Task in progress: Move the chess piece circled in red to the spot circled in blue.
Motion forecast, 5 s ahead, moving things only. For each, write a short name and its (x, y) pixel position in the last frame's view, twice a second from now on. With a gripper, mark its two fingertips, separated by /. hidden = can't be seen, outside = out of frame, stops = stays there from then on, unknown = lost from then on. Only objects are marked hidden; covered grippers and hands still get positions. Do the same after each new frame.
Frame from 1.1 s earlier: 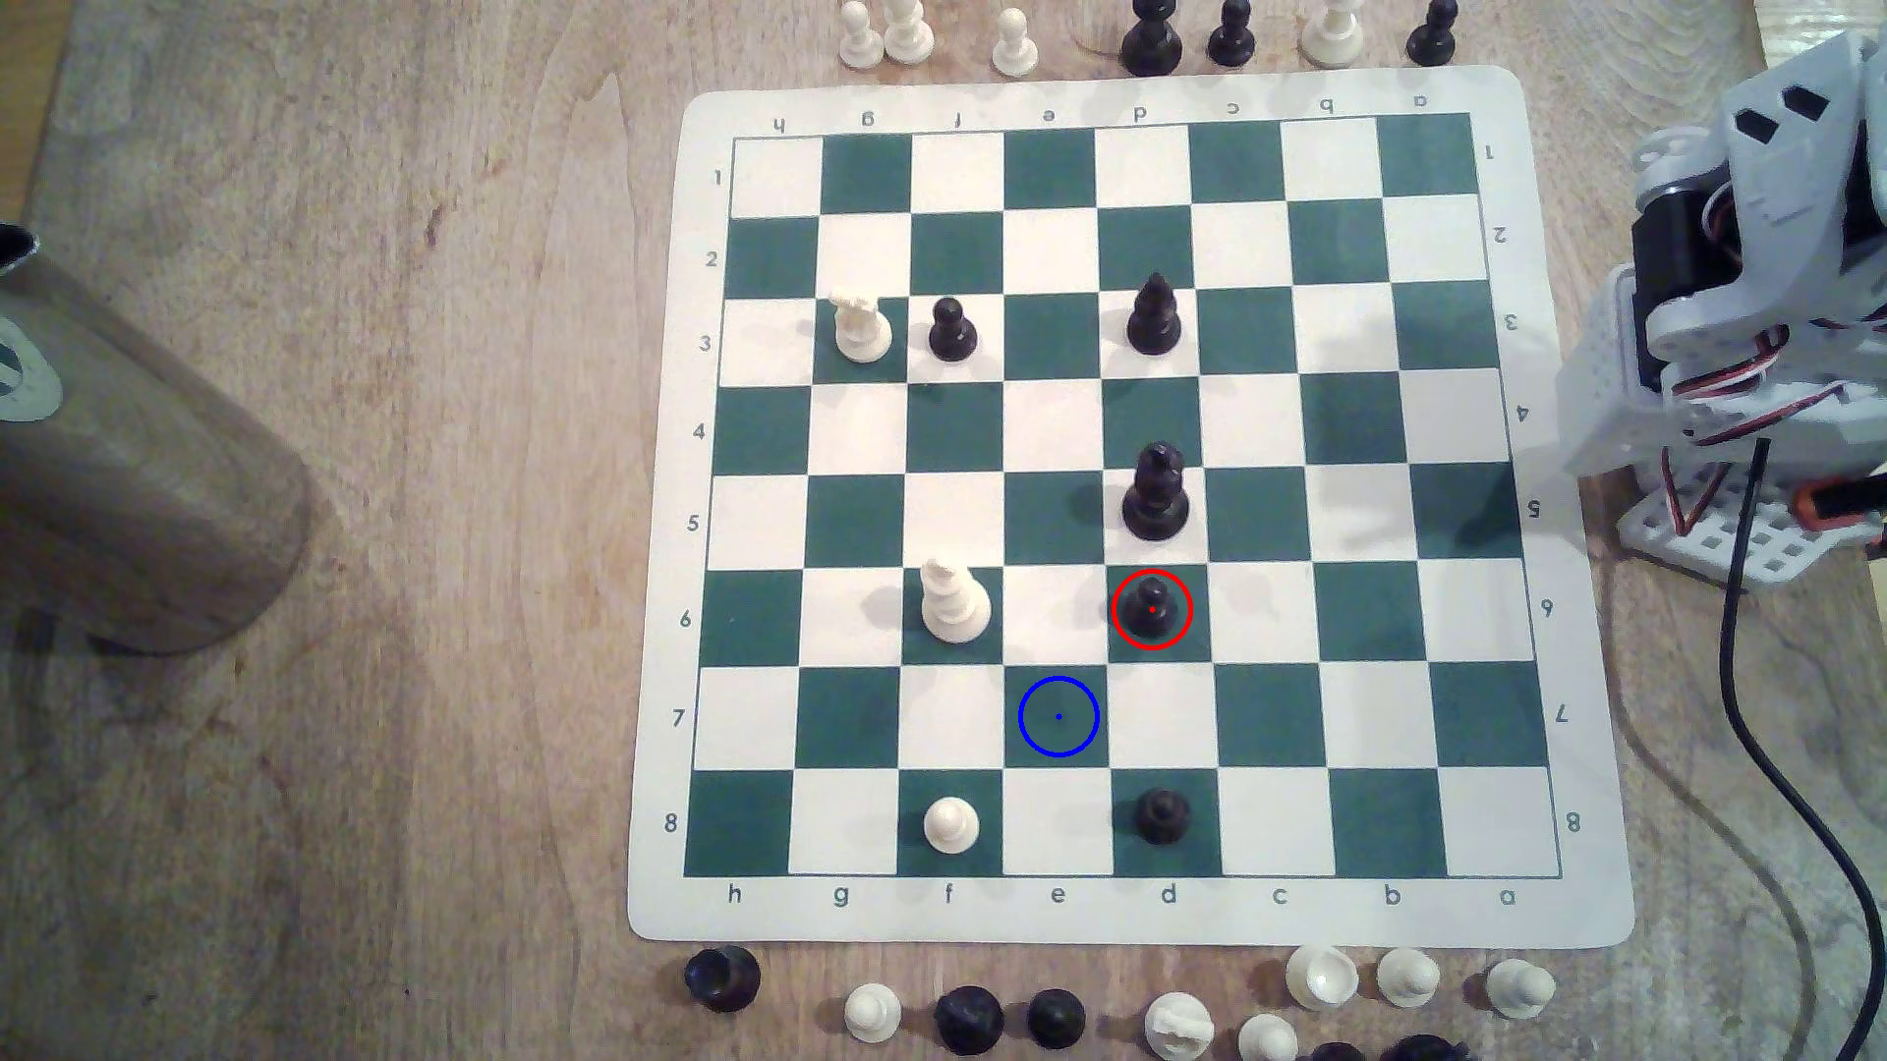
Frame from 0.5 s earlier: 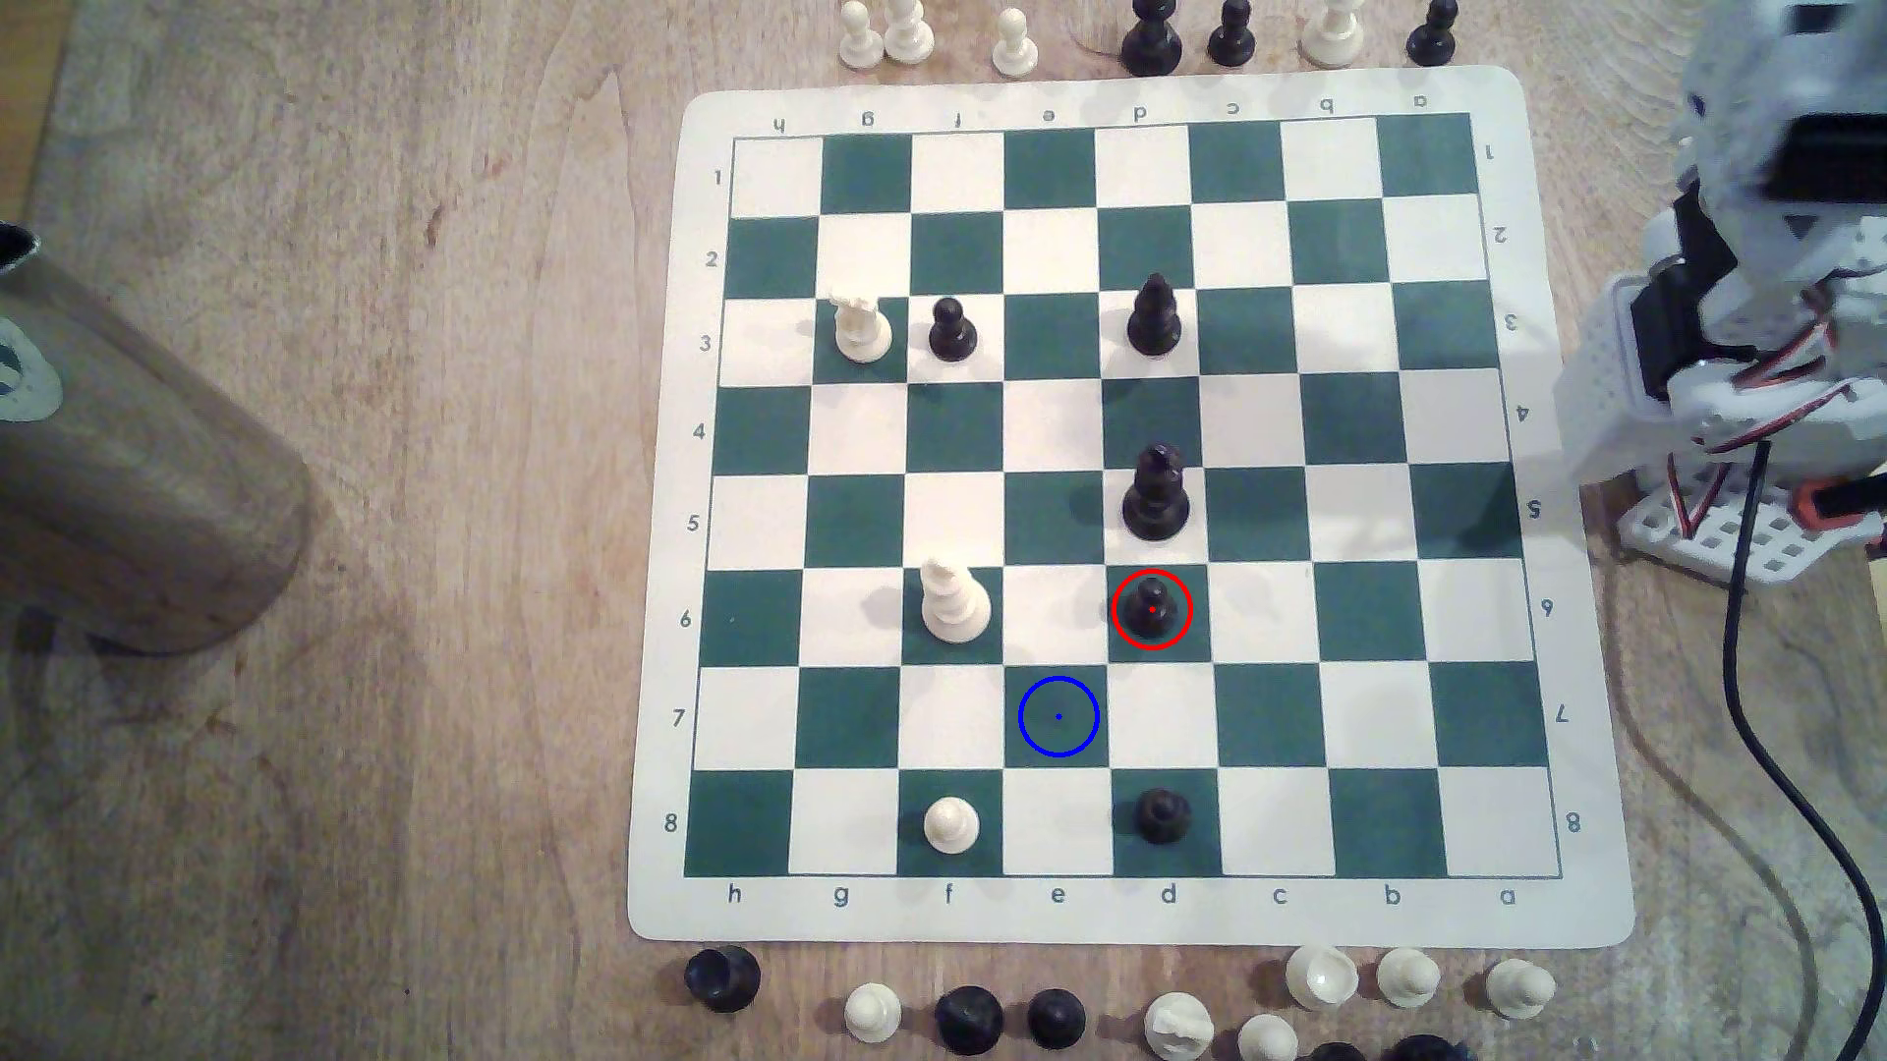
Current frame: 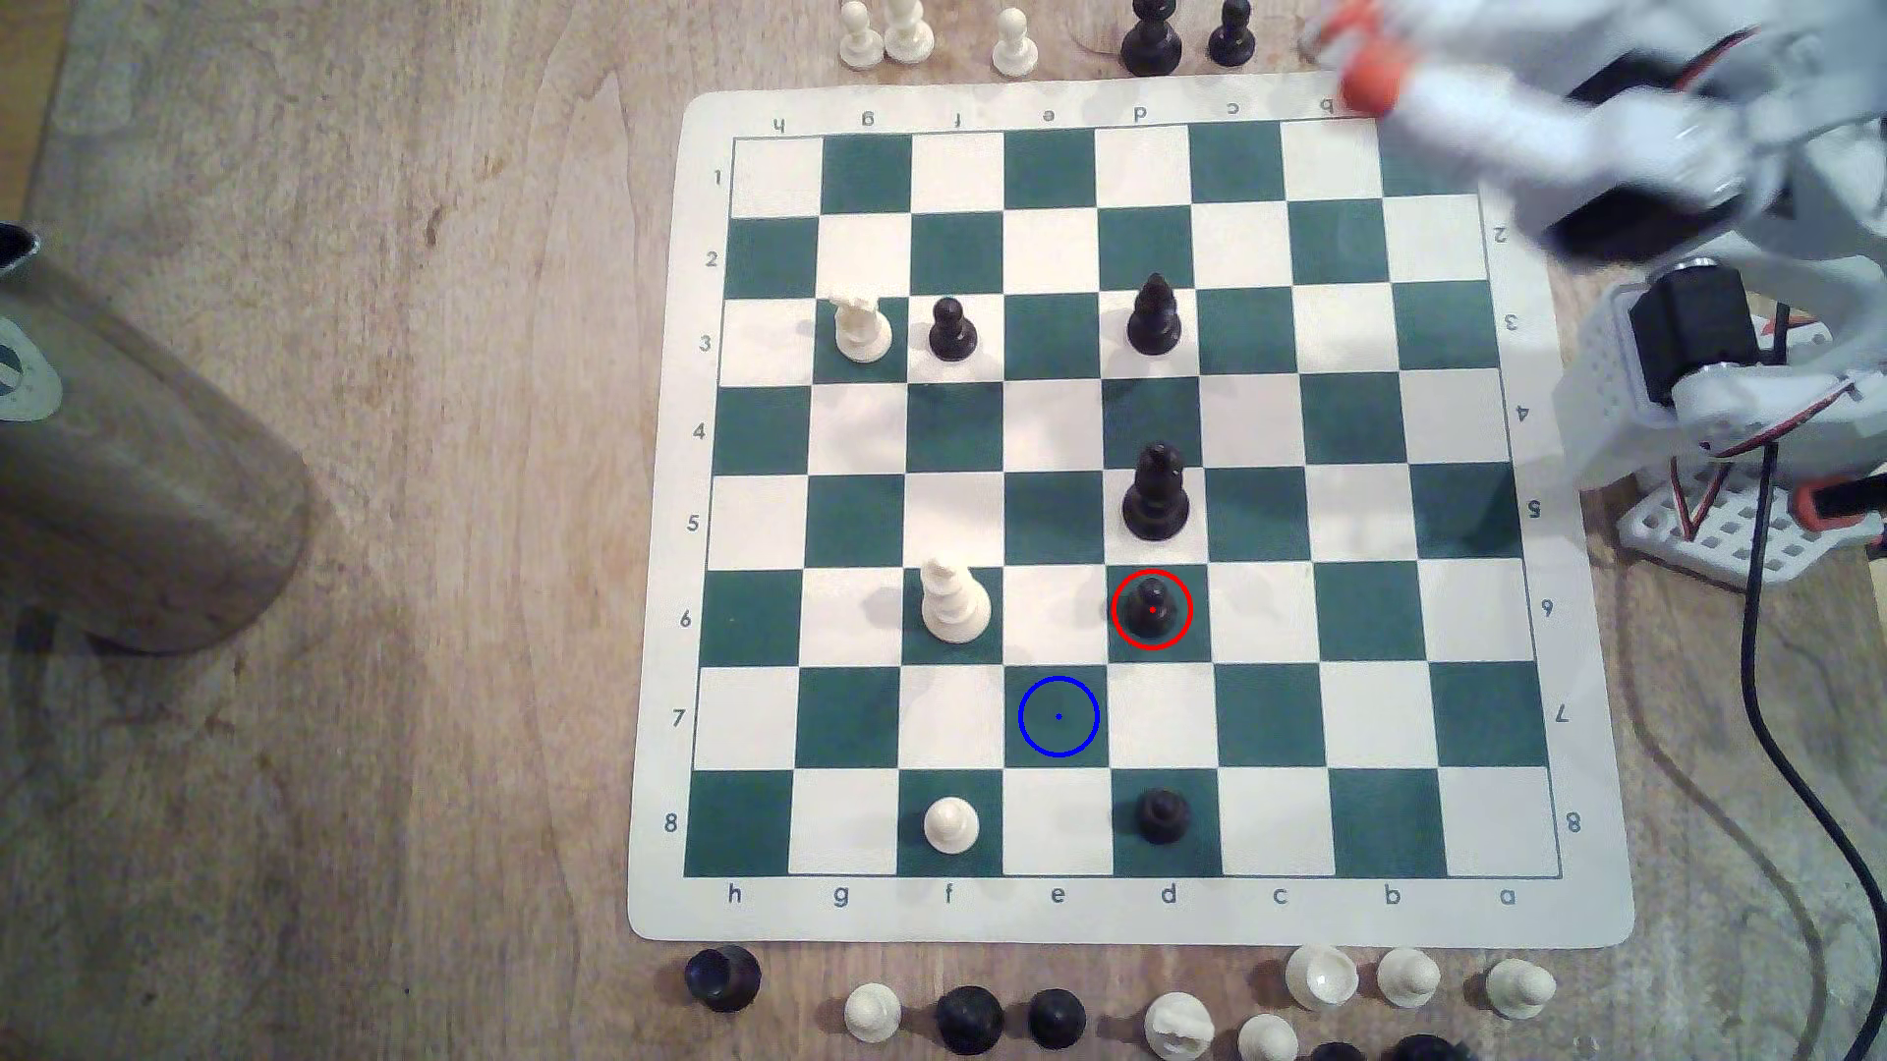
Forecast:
gripper: (1265, 92)/(1265, 92) (1282, 364)/(1287, 378) (1263, 500)/(1285, 546) (1203, 550)/(1219, 594) (1151, 577)/(1156, 609) (1161, 590)/(1166, 629) (1138, 580)/(1142, 620) (1126, 580)/(1130, 620) (1126, 581)/(1130, 617) (1128, 585)/(1130, 601) (1169, 568)/(1172, 585)

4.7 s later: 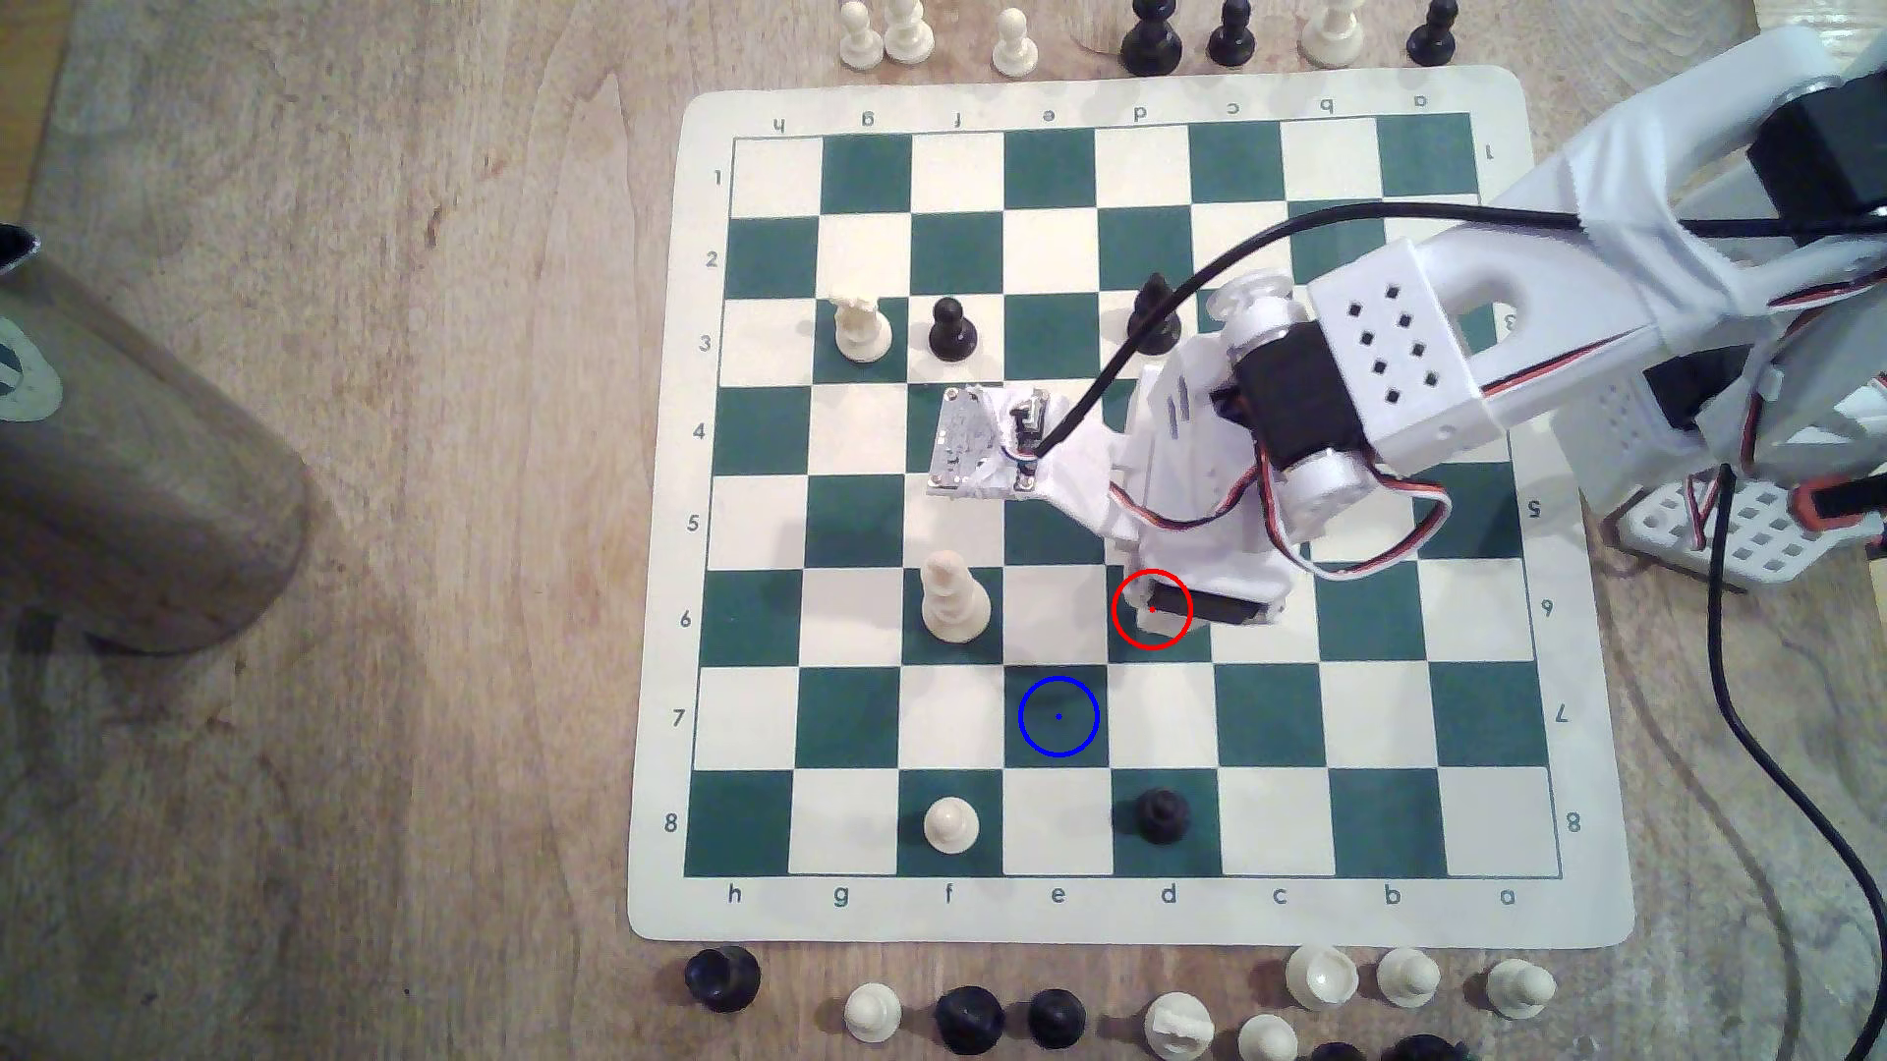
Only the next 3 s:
gripper: (1137, 581)/(1139, 598) (1165, 568)/(1169, 586) (1095, 628)/(1100, 646) (1060, 693)/(1065, 711) (1046, 697)/(1051, 714) stops

